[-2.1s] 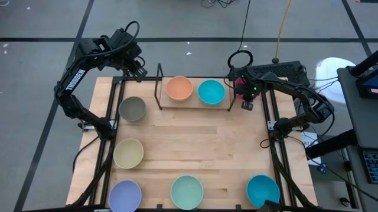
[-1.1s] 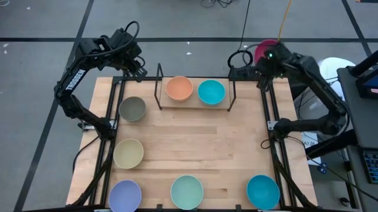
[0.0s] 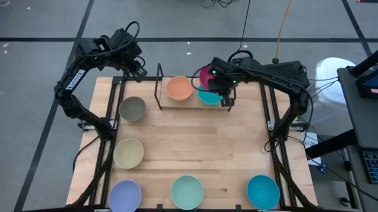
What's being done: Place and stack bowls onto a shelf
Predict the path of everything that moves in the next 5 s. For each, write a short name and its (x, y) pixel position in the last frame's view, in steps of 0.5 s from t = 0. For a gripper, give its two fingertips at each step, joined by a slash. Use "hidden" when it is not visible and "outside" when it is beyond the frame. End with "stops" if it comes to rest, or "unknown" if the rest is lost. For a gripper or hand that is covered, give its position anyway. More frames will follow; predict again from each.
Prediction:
magenta bowl: (213, 78) (211, 86) stops
robot's left gripper: (138, 64)/(141, 66) (138, 64)/(141, 67) (138, 64)/(141, 67) (138, 64)/(141, 67) (138, 64)/(141, 67) (139, 64)/(141, 67) (152, 86)/(153, 89) (161, 136)/(162, 139) (169, 163)/(171, 165) (177, 176)/(179, 178) (178, 175)/(180, 178)
robot's right gripper: (217, 92)/(217, 92) (215, 99)/(215, 99) (214, 102)/(214, 102) (217, 101)/(216, 100) (216, 96)/(214, 91) (227, 97)/(226, 91) (246, 98)/(246, 92) (253, 96)/(253, 89) (255, 95)/(255, 89) stops

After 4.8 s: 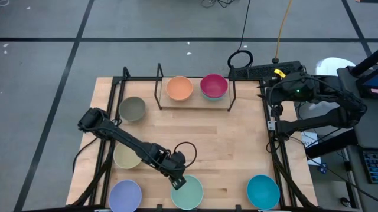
mint green bowl: (187, 192) (187, 192) (189, 192) (186, 191) (180, 165) (174, 119) (174, 89) (181, 81) (182, 80) (180, 82) (179, 86)
robot's left gripper: (178, 175)/(179, 178) (177, 177)/(178, 180) (180, 180)/(181, 183) (181, 181)/(181, 181) (175, 154)/(175, 155) (169, 103)/(169, 104) (166, 74)/(166, 74) (178, 70)/(178, 70) (174, 68)/(174, 68) (176, 72)/(176, 73) (174, 77)/(174, 77)
robot's right gripper: (256, 95)/(257, 88) (257, 94)/(258, 88) (257, 94)/(258, 88) (257, 94)/(258, 88) (257, 94)/(257, 87) (257, 93)/(258, 87) (255, 86)/(257, 80) (252, 84)/(254, 78) stops

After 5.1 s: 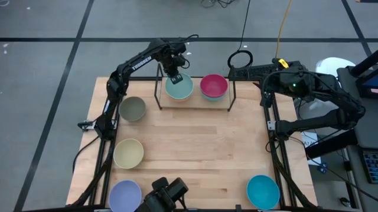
robot's left gripper: (174, 77)/(174, 77) (172, 78)/(173, 79) (173, 77)/(173, 78) (171, 73)/(172, 74) (163, 73)/(164, 75) (159, 85)/(160, 86) (160, 94)/(160, 95) (156, 89)/(156, 91) (141, 80)/(142, 82) (137, 79)/(137, 81) (137, 79)/(137, 80)
robot's right gripper: (253, 82)/(256, 76) (253, 82)/(256, 76) (252, 81)/(255, 75) (252, 81)/(255, 75) (253, 90)/(254, 84) (252, 105)/(251, 99) (256, 125)/(254, 120) (255, 146)/(253, 142) (253, 167)/(251, 162) (256, 175)/(255, 171) (257, 178)/(255, 173)

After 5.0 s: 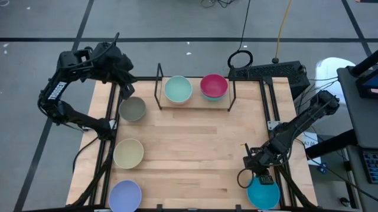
large blue bowl: (263, 192) (258, 188) (253, 185) (240, 166) (230, 127) (223, 103) (217, 85) (215, 81) (215, 85) stops
robot's right gripper: (257, 178)/(255, 173) (251, 181)/(250, 177) (247, 176)/(247, 176) (236, 159)/(236, 159) (231, 113)/(231, 113) (221, 77)/(221, 77) (219, 69)/(219, 69) (220, 73)/(220, 73) (217, 78)/(217, 78) (217, 81)/(218, 80) (216, 80)/(217, 76)

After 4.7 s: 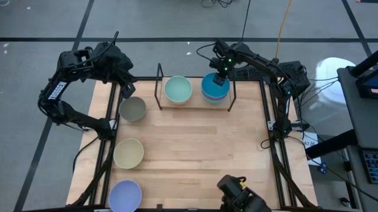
robot's left gripper: (137, 79)/(137, 80) (137, 79)/(137, 80) (137, 79)/(137, 80) (137, 79)/(138, 81) (134, 108)/(135, 109) (131, 125)/(131, 125) (136, 139)/(139, 140) (139, 146)/(142, 147) (138, 149)/(142, 150) (141, 151)/(145, 152) (142, 151)/(146, 152)
robot's right gripper: (216, 81)/(217, 79) (215, 79)/(216, 75) (216, 75)/(218, 69) (219, 65)/(221, 59) (229, 62)/(231, 55) (232, 61)/(235, 53) stops

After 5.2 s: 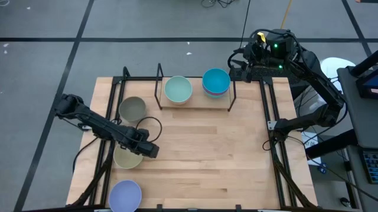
beige bowl: (128, 153) (128, 149) (126, 139) (127, 115) (135, 82) (149, 77) (164, 77) (178, 77) (178, 80) (178, 83) (178, 86)
robot's left gripper: (143, 151)/(147, 152) (144, 150)/(146, 151) (141, 148)/(141, 148) (144, 126)/(144, 126) (147, 95)/(147, 95) (155, 69)/(155, 69) (175, 79)/(175, 79) (181, 92)/(181, 92) (182, 95)/(182, 96) (180, 98)/(181, 100) (181, 96)/(182, 100)

